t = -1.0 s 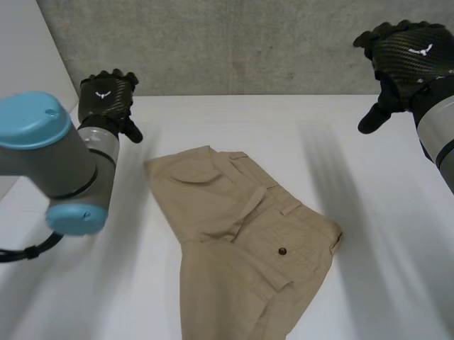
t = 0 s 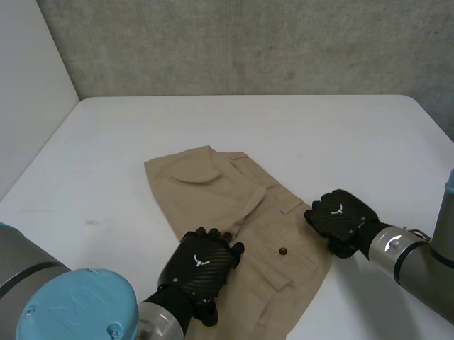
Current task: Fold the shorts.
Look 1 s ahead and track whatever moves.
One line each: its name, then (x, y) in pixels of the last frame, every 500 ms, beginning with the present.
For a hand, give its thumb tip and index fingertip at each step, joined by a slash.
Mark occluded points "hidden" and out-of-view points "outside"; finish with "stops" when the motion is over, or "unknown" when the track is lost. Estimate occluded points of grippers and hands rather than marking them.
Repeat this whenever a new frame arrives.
left robot hand: (233, 268)/(241, 247) (240, 280)/(248, 263) (247, 268)/(255, 249)

